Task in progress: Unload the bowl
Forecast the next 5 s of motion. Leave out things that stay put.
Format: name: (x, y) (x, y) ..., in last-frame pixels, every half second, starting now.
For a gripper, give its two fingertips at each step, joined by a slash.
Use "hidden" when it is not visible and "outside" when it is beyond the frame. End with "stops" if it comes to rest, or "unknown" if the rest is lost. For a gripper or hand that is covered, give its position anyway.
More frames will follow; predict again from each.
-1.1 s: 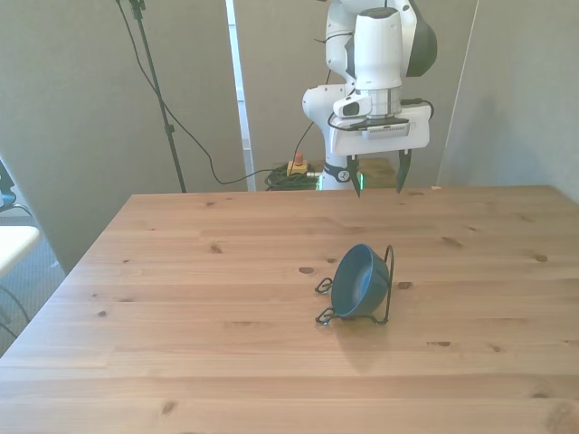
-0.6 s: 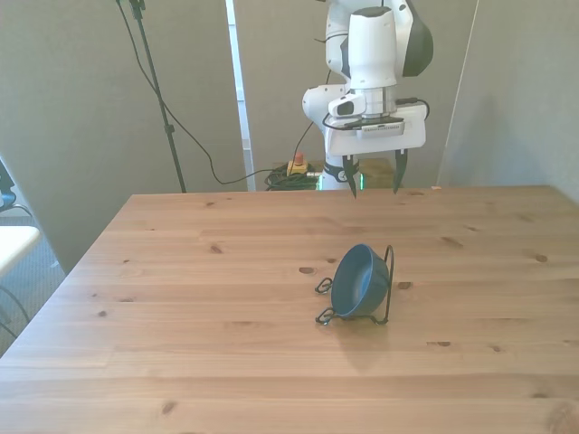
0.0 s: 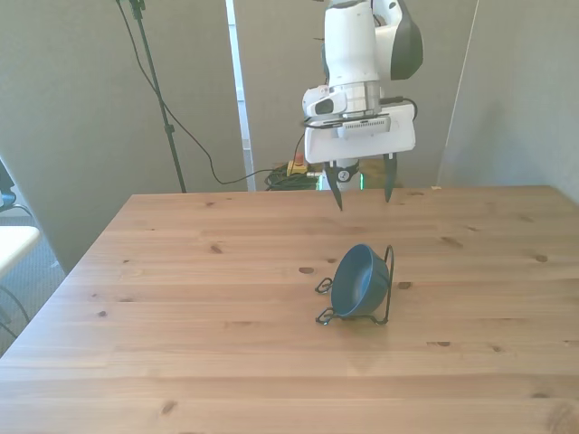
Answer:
gripper: (344, 205)/(385, 200) (344, 228)/(388, 221) (341, 246)/(387, 237) (352, 255)/(396, 240) (358, 256)/(401, 239) (362, 254)/(404, 235) (356, 254)/(398, 236) (356, 255)/(399, 238) (360, 265)/(402, 245) (362, 265)/(404, 244) (368, 261)/(398, 246)

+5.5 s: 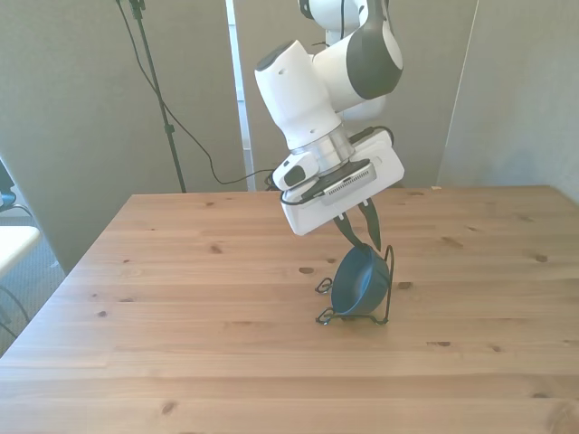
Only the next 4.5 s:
blue bowl: (360, 280) (351, 271) (342, 261) (355, 231) (371, 220) (349, 229) (349, 234) stops
gripper: (364, 254)/(379, 245) (368, 248)/(368, 248) (360, 236)/(360, 236) (369, 202)/(369, 202) (387, 196)/(387, 196) (371, 221)/(371, 221) (375, 226)/(375, 226) (374, 228)/(375, 228) (364, 222)/(390, 216) (359, 195)/(399, 190)

